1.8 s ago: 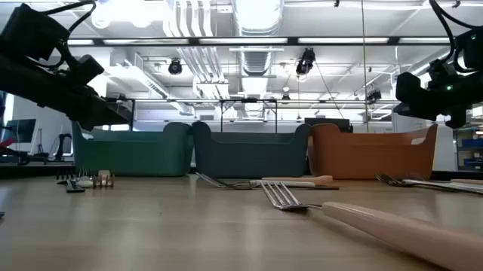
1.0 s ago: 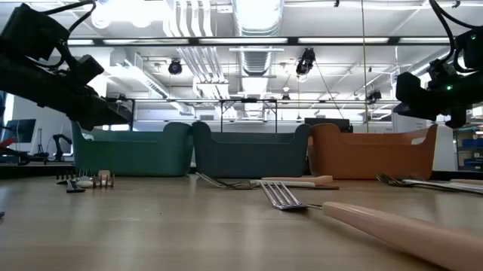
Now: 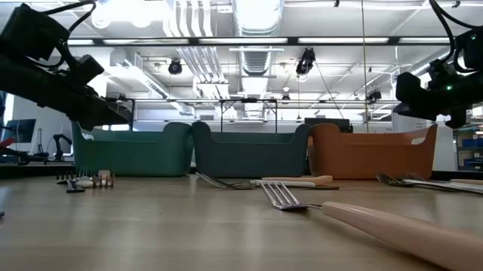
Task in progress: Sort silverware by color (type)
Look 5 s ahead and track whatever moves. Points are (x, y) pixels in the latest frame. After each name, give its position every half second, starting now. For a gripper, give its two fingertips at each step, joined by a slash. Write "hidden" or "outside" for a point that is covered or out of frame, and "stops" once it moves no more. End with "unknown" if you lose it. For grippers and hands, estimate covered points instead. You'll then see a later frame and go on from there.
blue plastic bin: (251, 152) (251, 152) (251, 152) (251, 152) (248, 152) (242, 152) stops
robot's right gripper: (398, 120)/(401, 121) (398, 120)/(401, 121) (398, 120)/(401, 121) (398, 120)/(401, 121) (396, 115)/(399, 117) (387, 86)/(389, 89) (413, 97)/(417, 99) (418, 106)/(423, 108) (383, 92)/(387, 94) (400, 98)/(403, 100) (459, 113)/(462, 114)

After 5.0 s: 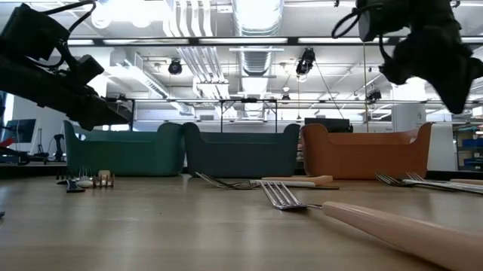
wooden-handled fork: (457, 181) (457, 181) (457, 181) (457, 181) (455, 179) (451, 178) (425, 148) hidden hidden hidden hidden
dark metal fork: (438, 186) (438, 186) (438, 186) (438, 186) (438, 186) (432, 186) (421, 186) stops
robot's right gripper: (459, 113)/(462, 114) outside outside outside outside outside (474, 150)/(474, 151) (380, 106)/(381, 105) (376, 118)/(378, 117) (378, 101)/(382, 105) (431, 116)/(433, 120)

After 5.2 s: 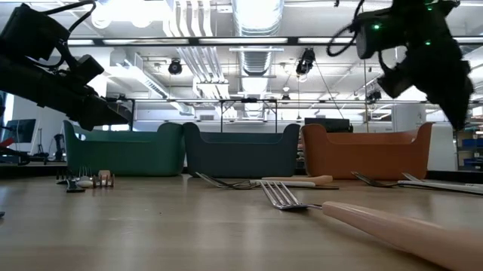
white-handled fork: (466, 186) (466, 186) (466, 186) (466, 186) (465, 186) (460, 181) (439, 155) (361, 118) (281, 91) (259, 94) (252, 119)
robot's right gripper: (464, 127)/(467, 130) (481, 137)/outside outside outside outside outside (480, 162)/(481, 162) (329, 111)/(331, 113) (279, 84)/(281, 86) (256, 100)/(257, 100) (258, 124)/(260, 123)

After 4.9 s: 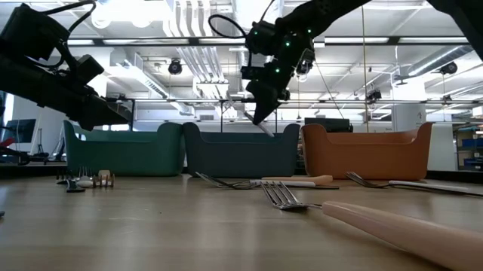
white-handled fork: (407, 184) (407, 184) (407, 184) (407, 184) (407, 184) (400, 184) (399, 184) (394, 182) (364, 162) (291, 108) hidden
robot's right gripper: (257, 124)/(258, 123) (296, 110)/(299, 110) (368, 110)/(373, 110) (408, 147)/(415, 148) (414, 179)/(419, 177) (406, 180)/(412, 179) (396, 191)/(402, 189) (394, 196)/(395, 195) (369, 171)/(371, 171) (261, 81)/(262, 82) (245, 106)/(246, 106)

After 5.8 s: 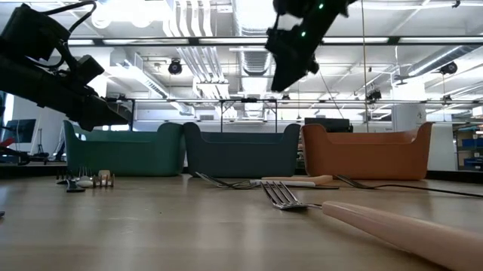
robot's left gripper: (124, 121)/(126, 123) (124, 121)/(126, 123) (128, 113)/(132, 110) (126, 103)/(130, 98) (137, 90)/(140, 83) (179, 64)/(182, 58) (228, 77)/(227, 71) (263, 122)/(265, 118) (266, 149)/(269, 147) (258, 158)/(259, 156) (258, 159)/(260, 157)
robot's right gripper: (275, 89)/(280, 90) (278, 64)/(282, 67) (279, 55)/(282, 58) (296, 39)/(299, 42) (305, 25)/(308, 30) (332, 43)/(334, 47) (365, 55)/(368, 59) (373, 65)/(375, 68) (387, 82)/(388, 84) (394, 93)/(394, 95) (400, 104)/(400, 105)

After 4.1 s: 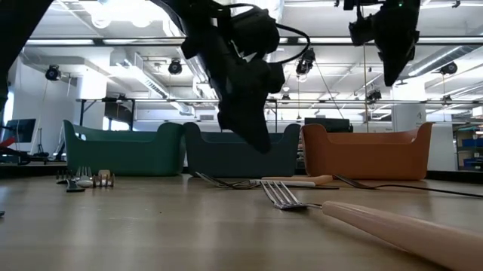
white-handled fork: (258, 183) (258, 183) (258, 183) (258, 183) (258, 183) (264, 183) (272, 166) (260, 126) (233, 121) (220, 134) hidden
robot's left gripper: (265, 150)/(267, 147) (258, 158)/(260, 157) (256, 161)/(259, 160) (253, 171)/(256, 171) (256, 186)/(259, 186) (265, 190)/(266, 190) (278, 161)/(278, 161) (273, 110)/(273, 110) (236, 117)/(236, 117) (226, 129)/(226, 129) (227, 130)/(229, 128)
robot's right gripper: (389, 84)/(389, 87) (393, 95)/(393, 97) (398, 104)/(398, 105) (397, 104)/(397, 105) (394, 104)/(394, 105) (394, 104)/(394, 105) (394, 104)/(394, 105) (392, 104)/(392, 105) (383, 103)/(383, 104) (367, 100)/(368, 102) (366, 100)/(369, 102)

